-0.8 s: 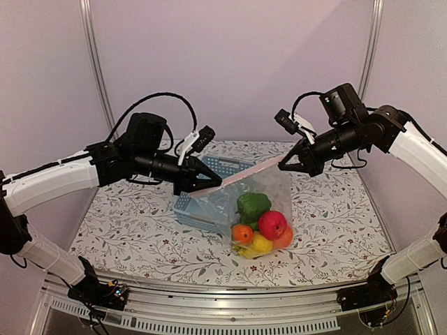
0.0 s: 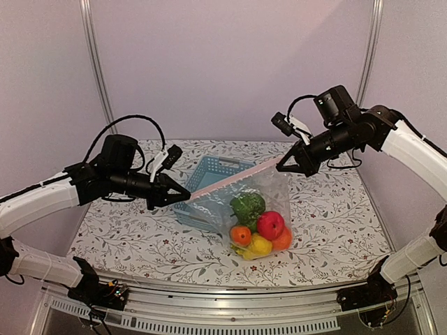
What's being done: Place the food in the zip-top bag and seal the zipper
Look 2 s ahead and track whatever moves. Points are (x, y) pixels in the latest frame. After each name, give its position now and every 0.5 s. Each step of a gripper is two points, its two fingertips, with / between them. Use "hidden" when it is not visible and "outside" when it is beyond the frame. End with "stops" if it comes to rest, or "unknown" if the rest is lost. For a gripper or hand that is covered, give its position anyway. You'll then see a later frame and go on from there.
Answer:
clear zip-top bag: (251, 207) (259, 202) (277, 190) stops
green vegetable: (248, 207) (254, 200) (272, 183) stops
red apple: (270, 225) (276, 217) (288, 200) (290, 187) (295, 186)
orange-green mango: (240, 235) (247, 224) (259, 196) (259, 186) (259, 186)
yellow pear: (258, 245) (262, 238) (267, 217) (270, 203) (272, 201)
round orange: (281, 238) (284, 235) (291, 223) (293, 209) (295, 207)
yellow banana: (248, 251) (252, 244) (263, 225) (269, 219) (272, 217)
robot's left gripper: (188, 195)/(189, 196) (198, 174)/(204, 180) (198, 150)/(210, 159) (190, 147)/(206, 155) (158, 118)/(185, 122)
robot's right gripper: (280, 167)/(280, 167) (287, 160)/(287, 160) (315, 158)/(317, 158) (316, 155)/(328, 156) (336, 105)/(362, 112)

